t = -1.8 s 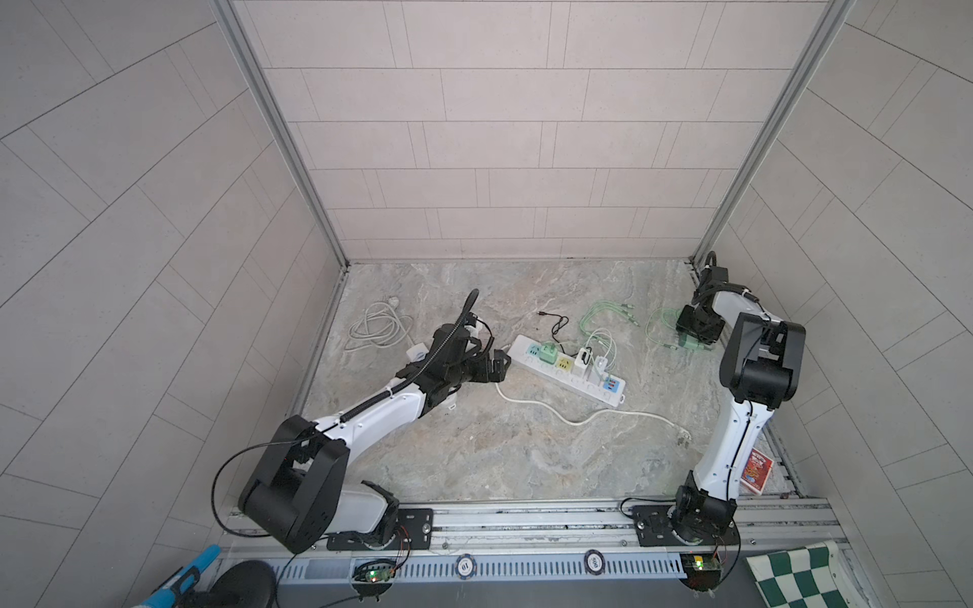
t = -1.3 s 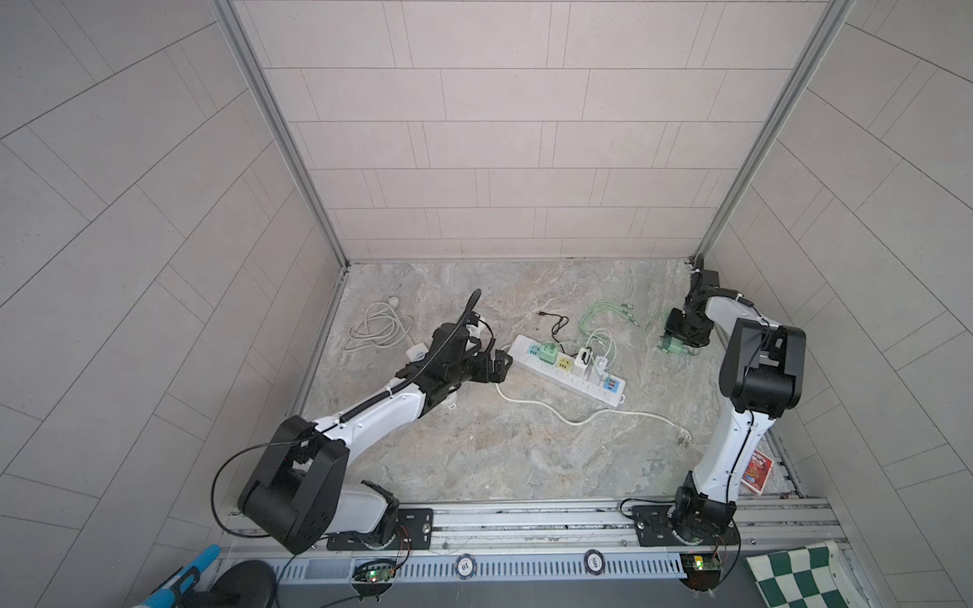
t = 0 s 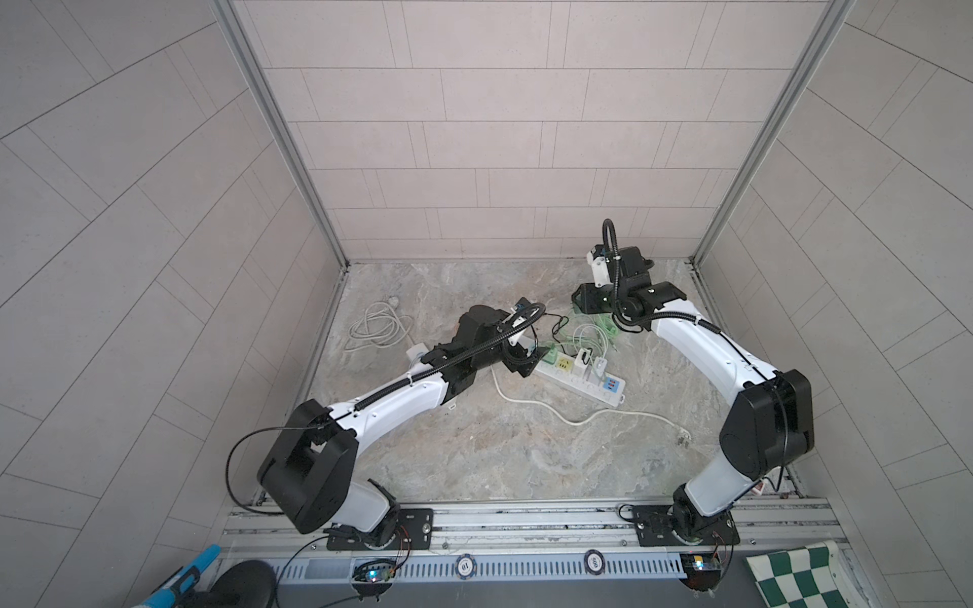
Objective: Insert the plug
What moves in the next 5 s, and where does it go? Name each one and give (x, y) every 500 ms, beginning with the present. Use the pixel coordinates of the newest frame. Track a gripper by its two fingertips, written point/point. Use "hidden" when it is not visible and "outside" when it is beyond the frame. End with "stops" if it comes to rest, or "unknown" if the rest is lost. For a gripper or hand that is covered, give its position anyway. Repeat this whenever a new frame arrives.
green plug adapter: (581, 312) (561, 318) (562, 320) (561, 321) (560, 321) (558, 321) (557, 321) (556, 321) (559, 315) (559, 310) (557, 303)
left gripper: (534, 342)/(546, 354) (547, 334)/(559, 350) (549, 330)/(559, 346) (552, 321)/(559, 341) (553, 318)/(561, 333) (553, 315)/(561, 330) (553, 315)/(561, 330) (552, 314)/(561, 329) (554, 308)/(566, 322) (554, 304)/(568, 318) (551, 298)/(566, 312)
right gripper: (573, 301)/(584, 313) (553, 307)/(562, 319) (555, 309)/(564, 321) (555, 310)/(564, 322) (556, 312)/(564, 324) (558, 312)/(566, 325) (565, 309)/(573, 323) (595, 296)/(602, 308) (583, 302)/(588, 316) stops

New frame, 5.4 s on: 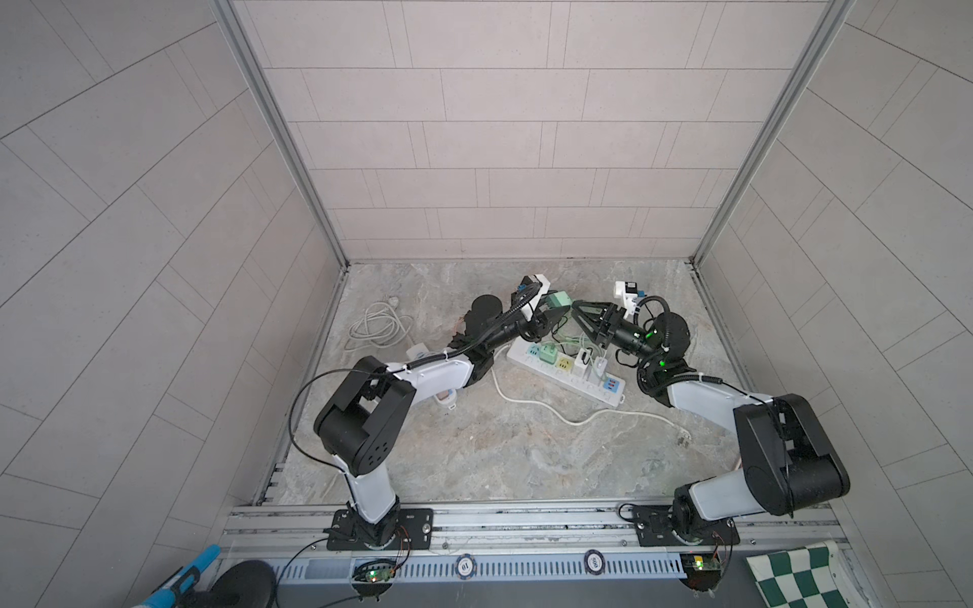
green plug adapter: (558, 299) (557, 302) (559, 312) (563, 324) (563, 342) (555, 369) (566, 399) (580, 399) (587, 378) (588, 348) (584, 320)
left gripper: (552, 295)/(569, 309) (551, 297)/(567, 312) (540, 302)/(555, 315) (525, 308)/(537, 318) (516, 313)/(526, 321) (517, 319)/(526, 328) (524, 319)/(533, 328) (529, 328)/(537, 338) (536, 345)/(539, 361) (548, 364)/(542, 388) (543, 358)/(537, 381)
right gripper: (573, 302)/(572, 312) (564, 298)/(563, 308) (562, 305)/(564, 316) (564, 316)/(569, 329) (562, 333)/(569, 346) (553, 360)/(562, 374) (562, 390)/(572, 402) (575, 389)/(586, 401) (583, 369)/(593, 380) (585, 339)/(594, 350) (582, 311)/(589, 323)

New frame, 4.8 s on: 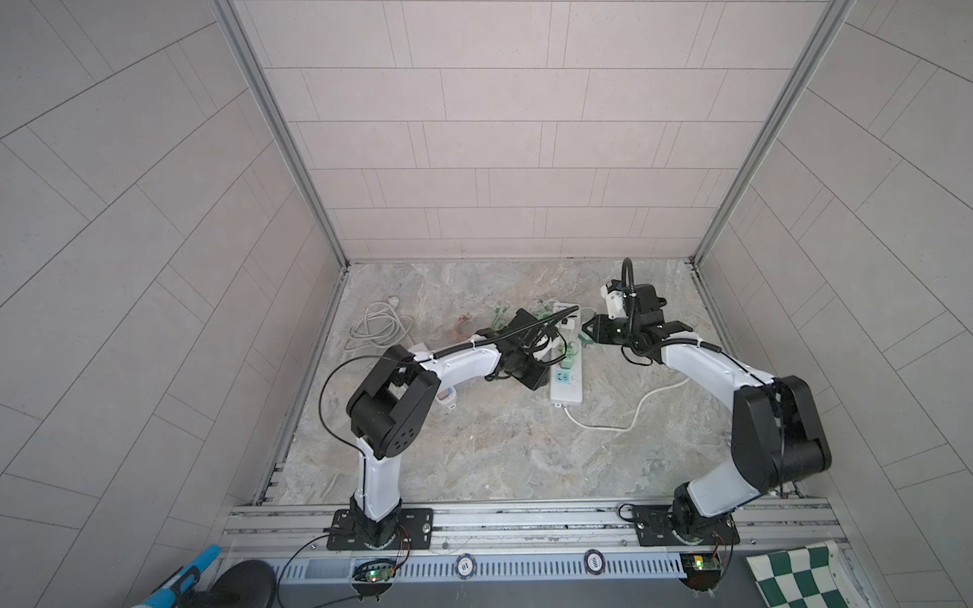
green plug adapter: (585, 336) (581, 295) (590, 287) (571, 287) (602, 262) (637, 306) (614, 334) (590, 362) (580, 369) (575, 369) (570, 369)
left gripper: (550, 360)/(546, 383) (532, 354)/(523, 378) (534, 356)/(519, 381) (533, 357)/(520, 385) (530, 356)/(516, 387) (527, 359)/(510, 391) (522, 364)/(507, 395) (517, 368)/(503, 399) stops
right gripper: (582, 327)/(591, 339) (581, 287)/(585, 299) (591, 279)/(594, 291) (573, 279)/(577, 292) (605, 254)/(606, 266) (638, 299)/(642, 312) (611, 332)/(620, 338) (585, 365)/(599, 364) (574, 373)/(589, 371) (569, 372)/(584, 372) (564, 371)/(579, 372)

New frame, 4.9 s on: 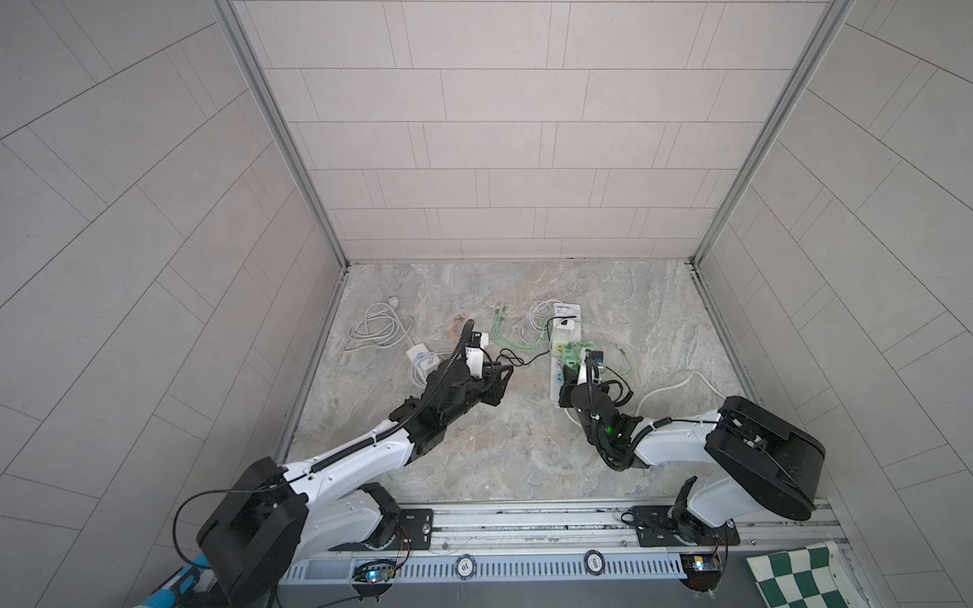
green plug adapter: (570, 369) (569, 369) (568, 369) (565, 364) (565, 354) (575, 330) stops
white power strip: (566, 354) (566, 354) (565, 353) (564, 350) (566, 341) (575, 318) (577, 311) stops
left gripper: (512, 369)/(499, 401) (512, 369)/(498, 402) (510, 369)/(496, 403) (503, 367)/(491, 402) (489, 365)/(481, 401) (467, 361)/(464, 398) (455, 360)/(459, 396) (389, 360)/(453, 361) (368, 358)/(431, 350) (372, 352)/(426, 345) (377, 345)/(427, 340)
right gripper: (564, 371)/(579, 372) (563, 372)/(578, 372) (561, 372)/(577, 372) (556, 367)/(572, 367) (556, 357)/(573, 356) (567, 330)/(583, 331) (569, 326)/(585, 326) (580, 324)/(585, 339) (628, 333)/(675, 344) (636, 341)/(691, 347) (633, 346)/(685, 350)

